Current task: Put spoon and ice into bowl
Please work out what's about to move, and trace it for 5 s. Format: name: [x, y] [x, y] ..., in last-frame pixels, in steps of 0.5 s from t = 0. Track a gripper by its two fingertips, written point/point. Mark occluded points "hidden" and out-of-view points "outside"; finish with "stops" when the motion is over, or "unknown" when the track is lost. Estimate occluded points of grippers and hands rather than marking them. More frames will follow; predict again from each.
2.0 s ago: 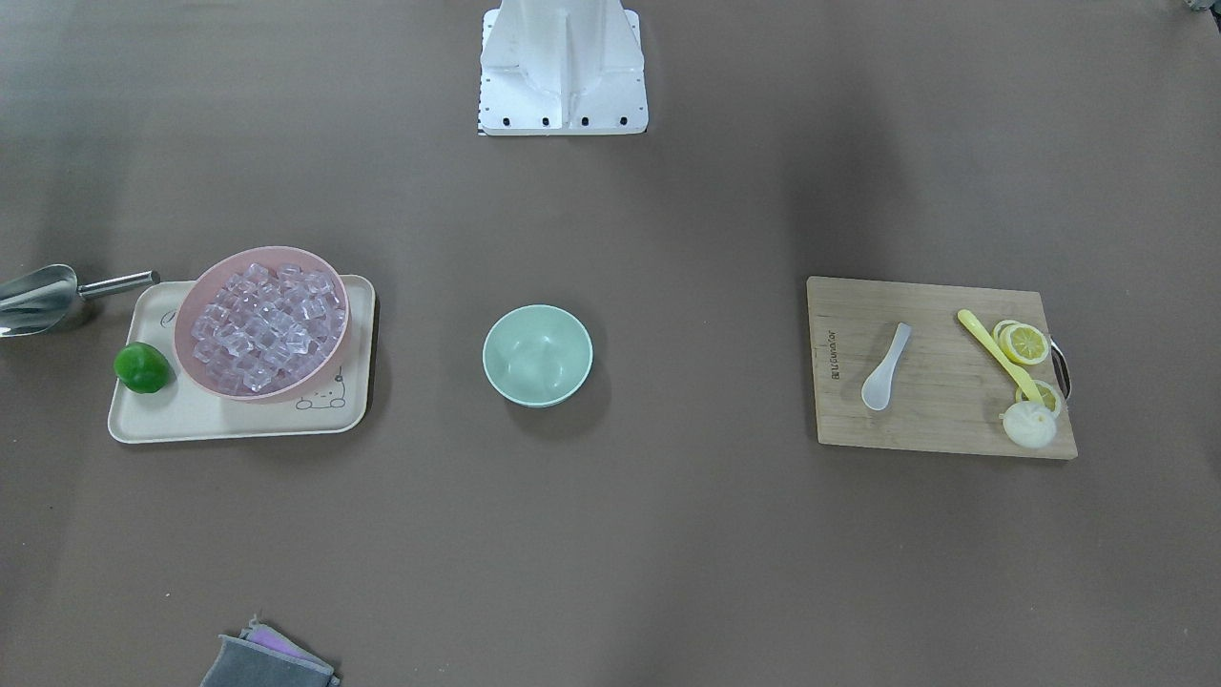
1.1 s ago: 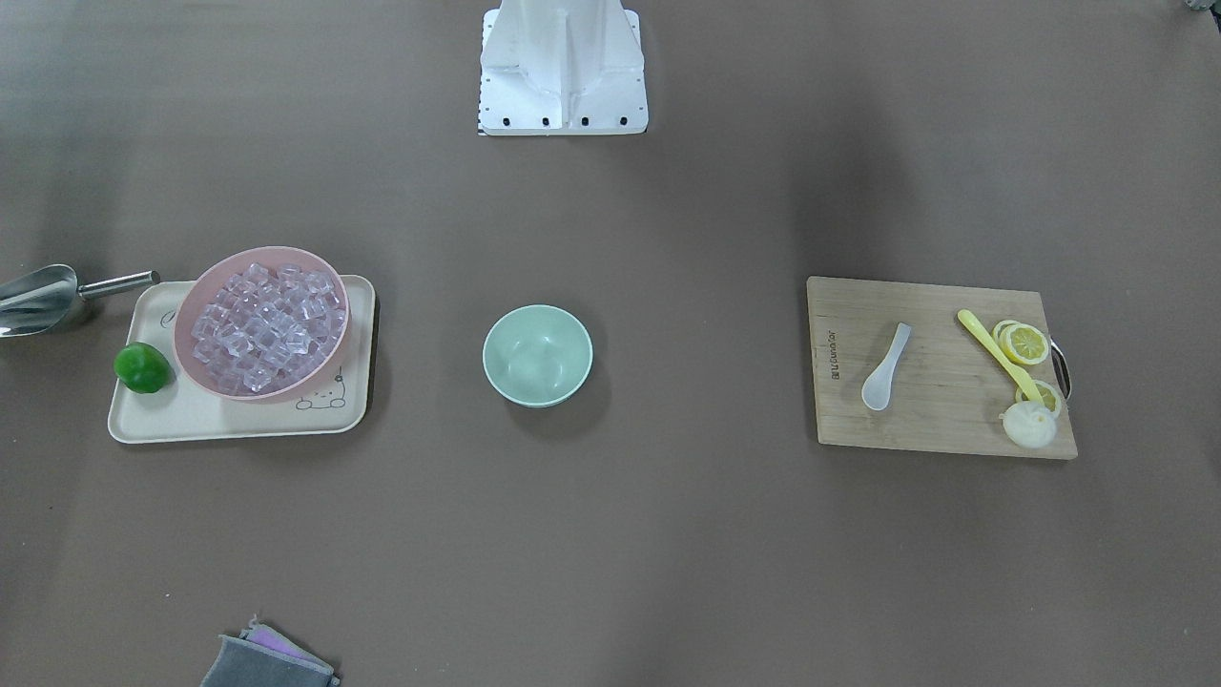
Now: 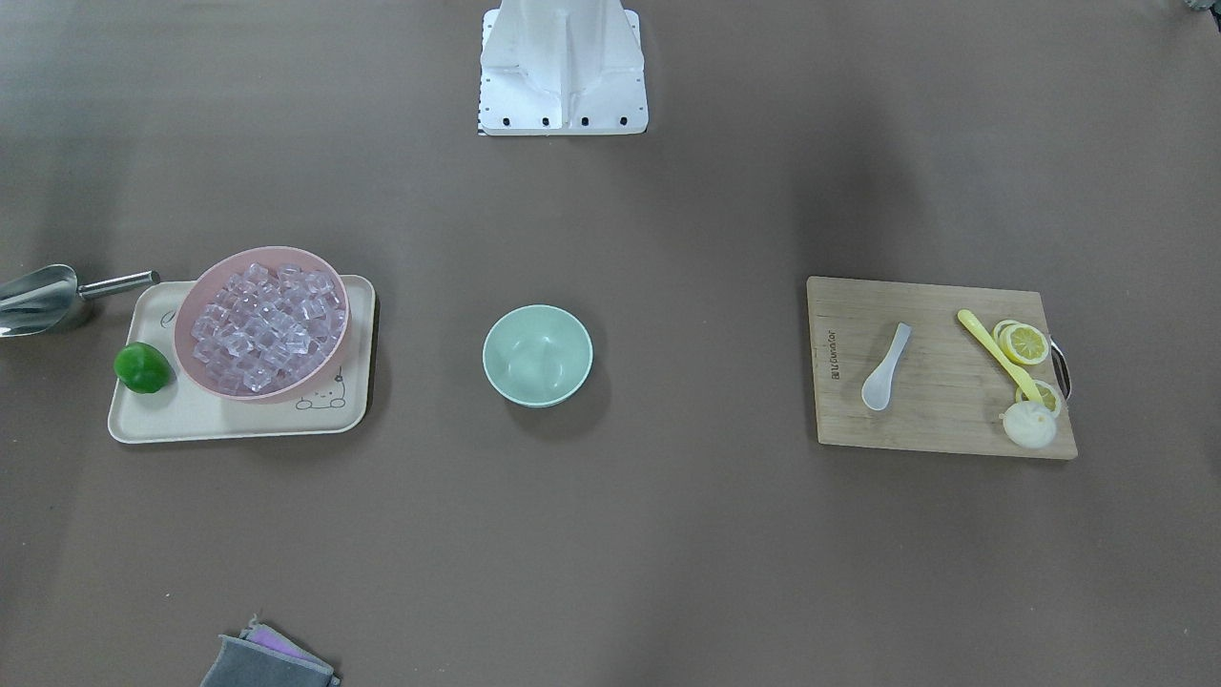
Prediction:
white spoon: [885, 370] [885, 370] [885, 370] [885, 370] [885, 370] [885, 370] [885, 370] [885, 368] [883, 364] [882, 359] [862, 361]
robot's left gripper: outside outside outside [1188, 334]/[1102, 299] [989, 377]/[917, 345] [932, 373]/[873, 345] [916, 370]/[866, 345] [906, 364]/[865, 344] [891, 359]/[879, 353] [889, 347]/[880, 342] [863, 343]/[853, 338]
robot's right gripper: outside outside outside outside outside [82, 252]/outside [120, 254]/[30, 293] [138, 251]/[50, 291] [144, 252]/[56, 292] [148, 254]/[60, 294] [195, 247]/[111, 291]

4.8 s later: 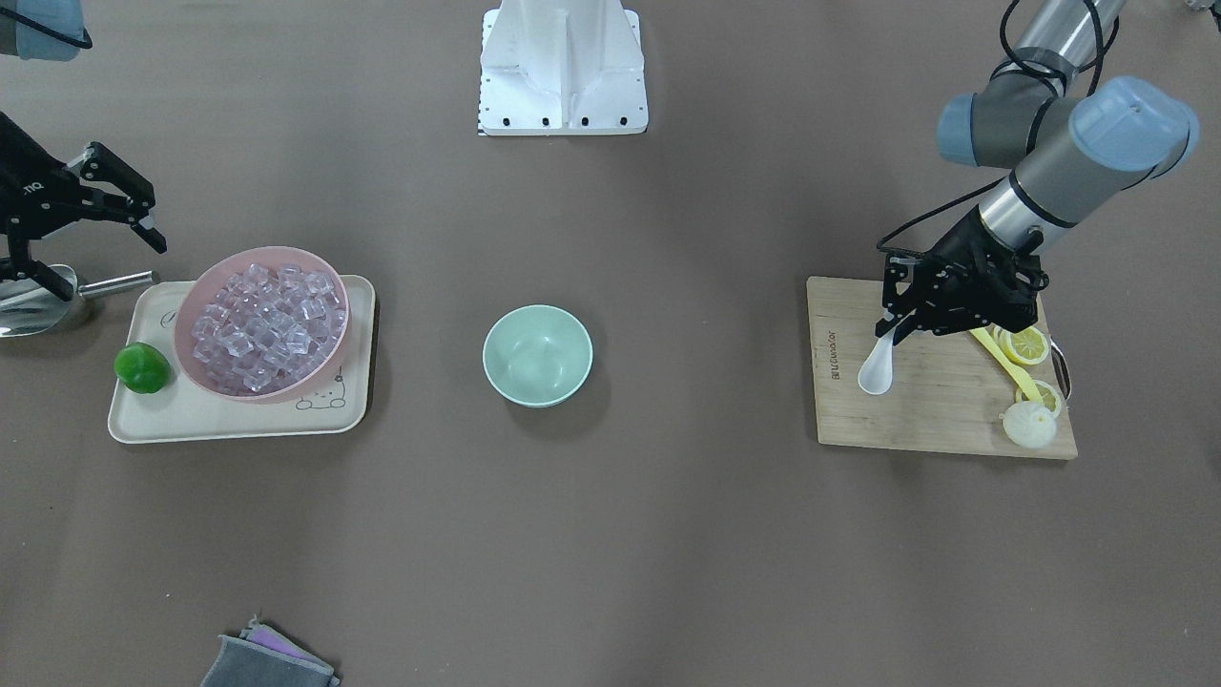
white spoon: [881, 357] [838, 366] [794, 375] [767, 380] [759, 380] [752, 384] [745, 388] [742, 389] [740, 389] [738, 389] [713, 384]
robot's left gripper: [887, 340]/[877, 335] [821, 345]/[810, 340] [789, 352]/[778, 348] [773, 356]/[762, 352] [764, 356]/[753, 352] [753, 363]/[743, 359] [751, 365]/[741, 361] [751, 367]/[740, 362] [748, 366]/[737, 361] [743, 367]/[732, 362] [737, 367]/[726, 362]
robot's right gripper: [165, 251]/[77, 294] [253, 248]/[175, 291] [296, 255]/[225, 296] [294, 272]/[226, 308] [297, 282]/[236, 312] [289, 295]/[235, 319] [283, 300]/[247, 316] [280, 304]/[256, 314] stops

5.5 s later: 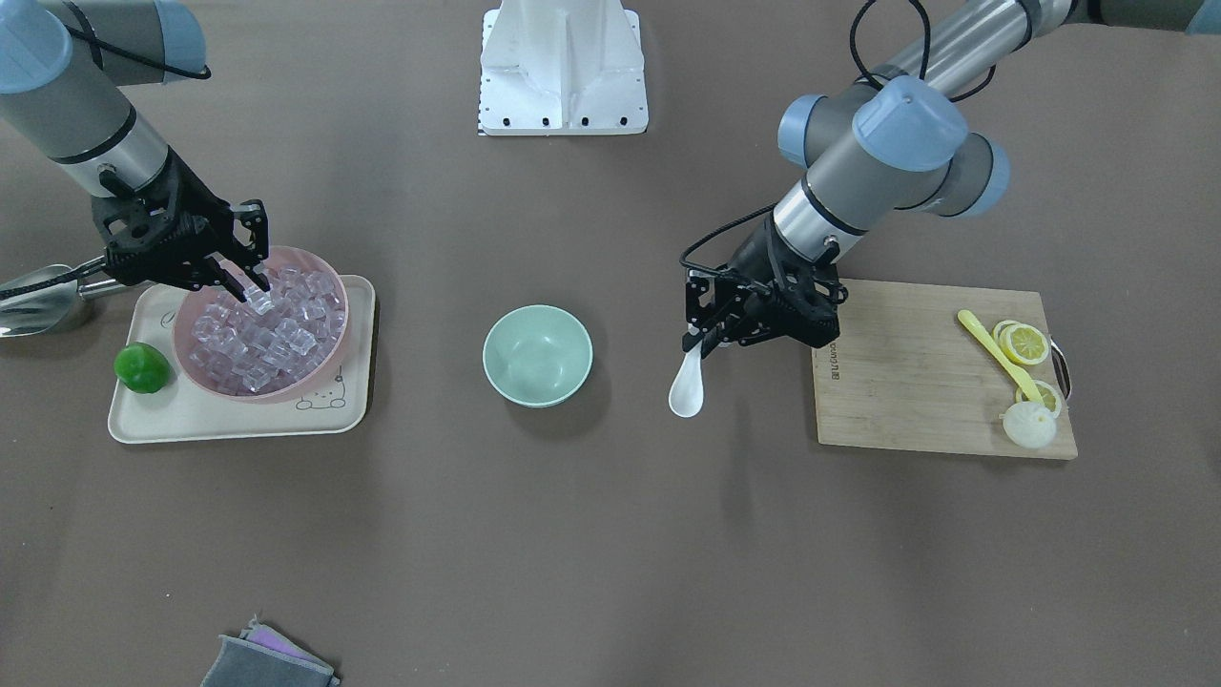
white spoon: [689, 380] [599, 348] [549, 352] [538, 348] [538, 340] [538, 343] stops
clear ice cube: [259, 300] [303, 310] [358, 326] [414, 345] [471, 362] [530, 355] [545, 362] [557, 370] stops
robot's left gripper: [695, 354]/[685, 349] [594, 319]/[583, 315] [551, 330]/[540, 327] [564, 336]/[515, 321] [754, 377]/[688, 348] [903, 374]/[837, 344] [933, 381]/[866, 355] [974, 400]/[906, 381] [1096, 389]/[1024, 374] outside/[1215, 334] outside
robot's right gripper: [267, 291]/[250, 299] [319, 303]/[301, 312] [369, 320]/[351, 329] [406, 329]/[389, 337] [479, 361]/[461, 368] [538, 357]/[520, 363] [549, 342]/[499, 359] [333, 369]/[238, 383] outside outside outside

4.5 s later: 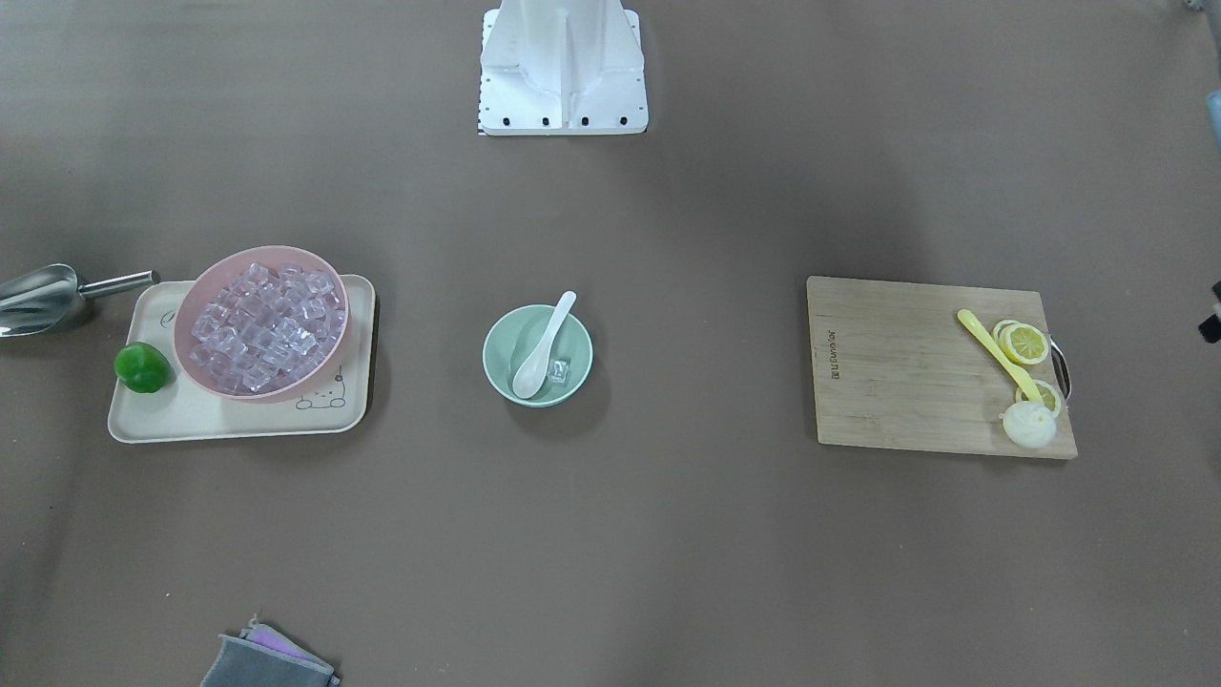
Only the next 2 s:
robot's left gripper: outside/[1215, 334] outside outside outside outside

